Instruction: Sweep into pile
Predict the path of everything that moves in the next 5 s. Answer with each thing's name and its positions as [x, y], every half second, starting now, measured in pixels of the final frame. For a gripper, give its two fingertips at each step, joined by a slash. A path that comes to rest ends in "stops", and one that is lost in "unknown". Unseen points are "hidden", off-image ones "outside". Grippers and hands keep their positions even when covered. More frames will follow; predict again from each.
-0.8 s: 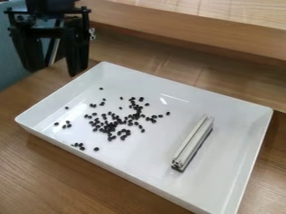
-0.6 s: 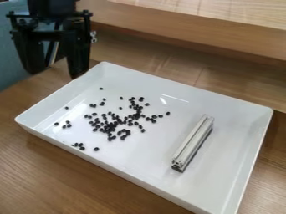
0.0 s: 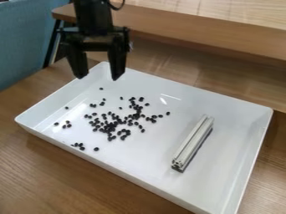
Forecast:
silver aluminum bar: [193, 143] [193, 143] [193, 143] [193, 143] [193, 143] [193, 143] [193, 143] [190, 142] [167, 126] [151, 119] [137, 117]
black beans: [114, 122] [114, 122] [114, 122] [114, 122] [114, 122] [114, 122] [114, 122] [114, 122] [114, 121] [112, 121] [108, 119]
black robot gripper: [81, 78]/[116, 80] [112, 98]/[145, 103] [141, 113]/[174, 120] [161, 121]/[194, 129] [175, 126]/[207, 134] [177, 136]/[206, 144] [178, 146]/[204, 154] [179, 145]/[197, 153] [156, 130]/[173, 135] [141, 123]/[157, 129] [127, 120]/[142, 126]

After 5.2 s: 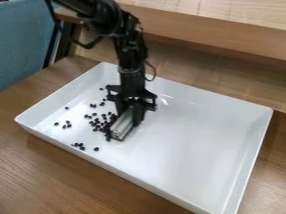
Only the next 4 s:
silver aluminum bar: [131, 116] [106, 110] [99, 107] [93, 106] [83, 105] [86, 108] [91, 110] [96, 112] [99, 113]
black beans: [106, 119] [91, 117] [86, 116] [81, 115] [75, 114] stops
black robot gripper: [122, 118]/[136, 126] [96, 112]/[112, 119] [89, 110]/[105, 116] [83, 109]/[99, 115] [74, 108]/[88, 114] [77, 108]/[94, 115] [89, 103]/[111, 110] [101, 98]/[127, 105] [109, 95]/[137, 102]

